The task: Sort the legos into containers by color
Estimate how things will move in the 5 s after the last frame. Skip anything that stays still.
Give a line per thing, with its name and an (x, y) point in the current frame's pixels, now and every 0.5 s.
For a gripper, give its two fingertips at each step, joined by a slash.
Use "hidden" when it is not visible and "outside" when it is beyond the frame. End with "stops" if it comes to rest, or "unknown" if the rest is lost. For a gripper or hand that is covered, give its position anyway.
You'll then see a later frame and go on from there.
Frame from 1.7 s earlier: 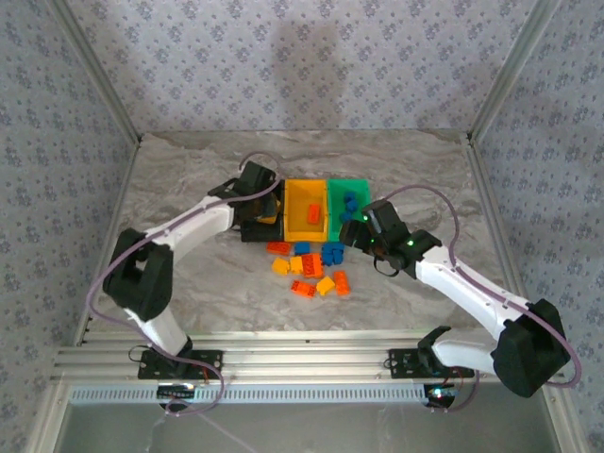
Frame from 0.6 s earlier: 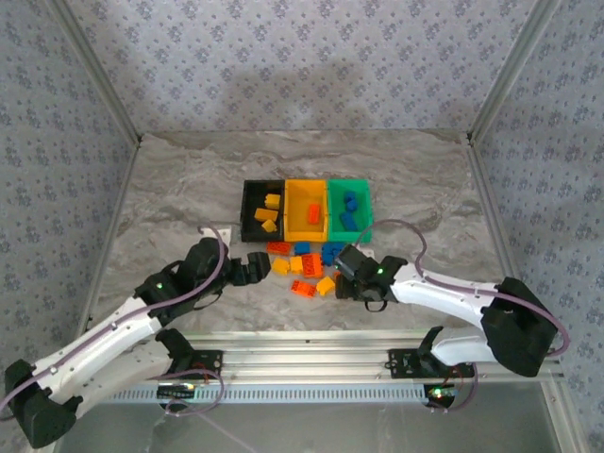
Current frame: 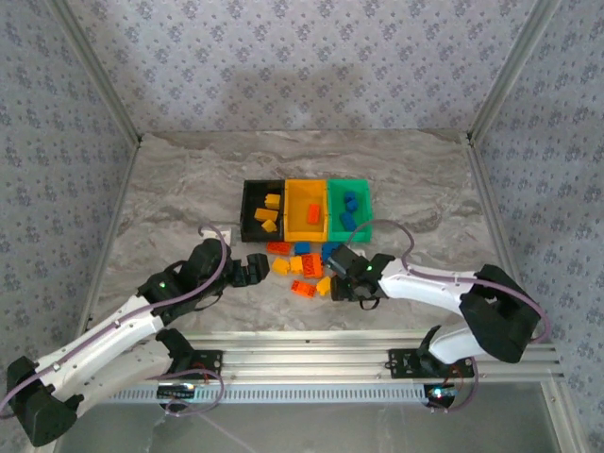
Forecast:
robot's left gripper: (233, 264)/(264, 261) (231, 269)/(263, 265) (229, 277)/(261, 272) (226, 283)/(257, 278) (230, 284)/(261, 280) (262, 264)/(289, 267) (266, 262)/(290, 268) (273, 263)/(286, 266) (260, 228)/(273, 230) (261, 203)/(278, 205) (258, 202)/(293, 204)
robot's right gripper: (339, 291)/(359, 290) (345, 286)/(356, 286) (328, 254)/(338, 253) (305, 204)/(314, 205) (297, 196)/(321, 197) (321, 228)/(346, 232) (330, 226)/(355, 232) (332, 225)/(358, 230) (335, 224)/(361, 230) (337, 230)/(363, 236) (325, 263)/(353, 266)

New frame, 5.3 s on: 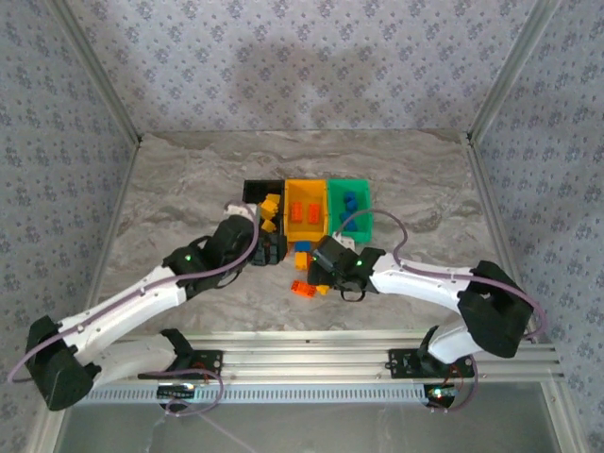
yellow lego brick: (324, 285) (326, 291) (329, 296) hidden hidden hidden hidden (257, 224) stops
robot's left gripper: (247, 238)/(281, 239) (235, 252)/(268, 250) (234, 258)/(267, 256) (233, 260)/(266, 259) (232, 264)/(265, 262) (231, 271)/(264, 269) (223, 273)/(257, 272) (218, 277)/(251, 276) (218, 277)/(251, 275) (215, 275)/(248, 272) (211, 279)/(244, 275)
robot's right gripper: (316, 275)/(344, 278) (322, 278)/(341, 283) (322, 286)/(350, 289) (321, 293)/(342, 293) (327, 280)/(341, 280) (307, 207)/(320, 209) (268, 197)/(281, 195) (249, 201)/(273, 198) (271, 227)/(298, 223) (283, 289)/(308, 280) (292, 293)/(311, 284)

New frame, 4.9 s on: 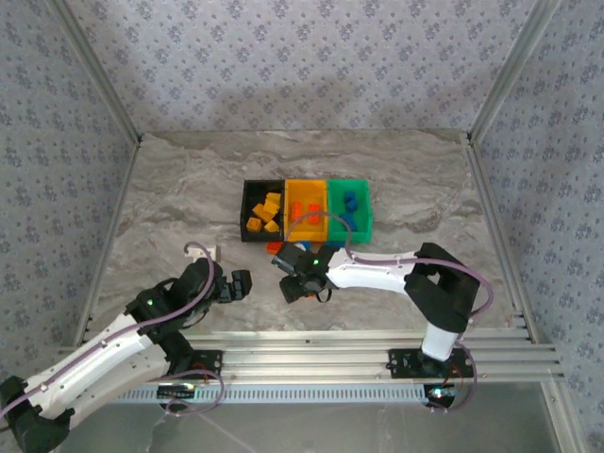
orange lego brick: (303, 289) hidden hidden hidden hidden (311, 207) stops
robot's left gripper: (211, 279)/(245, 275) (211, 279)/(244, 275) (215, 279)/(248, 276) (221, 280)/(254, 278) (237, 271)/(269, 271) (281, 256)/(306, 260) (287, 259)/(305, 262) (288, 261)/(300, 264) (275, 246)/(285, 247) (255, 202)/(267, 201) (250, 202)/(281, 197)
robot's right gripper: (291, 291)/(311, 282) (298, 296)/(308, 291) (299, 255)/(309, 252) (299, 202)/(314, 202) (295, 202)/(320, 202) (330, 231)/(356, 233) (337, 229)/(364, 232) (338, 228)/(365, 231) (339, 229)/(365, 233) (339, 234)/(365, 239) (340, 248)/(366, 253)

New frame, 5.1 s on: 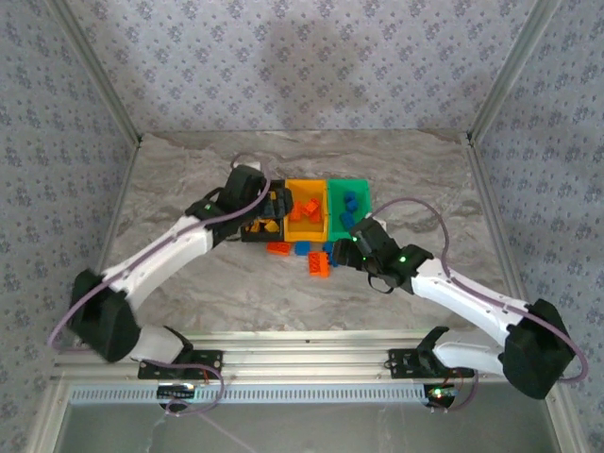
small blue lego brick: (334, 260) hidden (335, 260) (347, 267) (347, 267) hidden hidden hidden hidden hidden hidden
robot's left gripper: (252, 203)/(285, 198) (251, 257)/(283, 257) (244, 264)/(275, 263) (240, 268)/(271, 266) (238, 269)/(270, 267) (237, 268)/(269, 267) (236, 270)/(268, 269) (233, 272)/(265, 270) (232, 277)/(263, 275) stops
robot's right gripper: (340, 250)/(366, 255) (335, 257)/(361, 263) (331, 253)/(355, 259) (347, 259)/(369, 266) (341, 259)/(359, 264) (348, 254)/(357, 257) (348, 200)/(359, 203) (338, 204)/(361, 210) (340, 252)/(363, 256) (344, 246)/(356, 249) (340, 252)/(355, 255)

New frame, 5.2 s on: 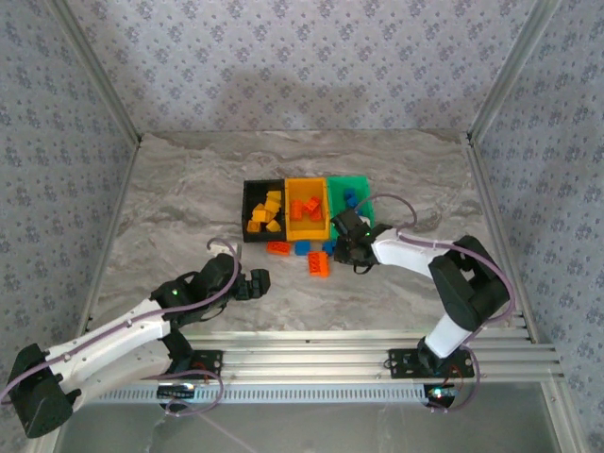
orange lego brick: (314, 263) (314, 263) (314, 263) (314, 263) (313, 265) (311, 269) (309, 272) (309, 285) (308, 284) (314, 284) (325, 281)
robot's right gripper: (342, 254)/(353, 256) (342, 219)/(353, 222) (341, 194)/(360, 200) (323, 217)/(348, 221) (315, 263)/(333, 262) (325, 264)/(333, 264) (317, 260)/(324, 259) (313, 285)/(322, 284) (313, 284)/(330, 283) (323, 285)/(338, 285) (332, 280)/(348, 281)

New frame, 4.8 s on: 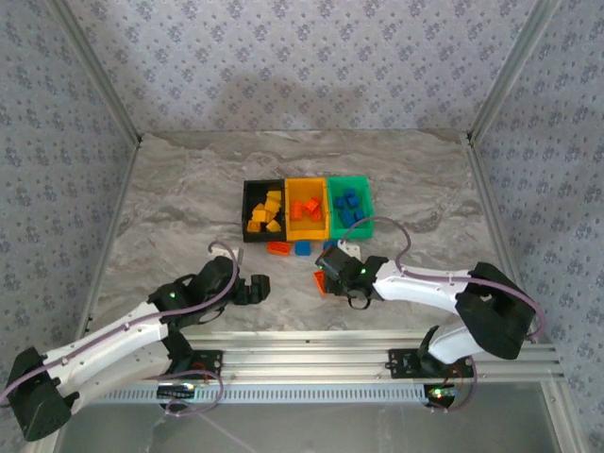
orange lego brick: hidden (346, 280) (348, 281) (352, 282) (356, 282) (361, 282) hidden hidden hidden (311, 224) hidden
robot's right gripper: (331, 281)/(347, 282) (340, 279)/(356, 281) (345, 271)/(362, 274) (351, 279)/(365, 282) (360, 274)/(379, 278) (361, 283)/(376, 284) (326, 239)/(335, 239) (301, 200)/(321, 201) (309, 244)/(335, 242) (323, 285)/(345, 283) (314, 264)/(324, 263)

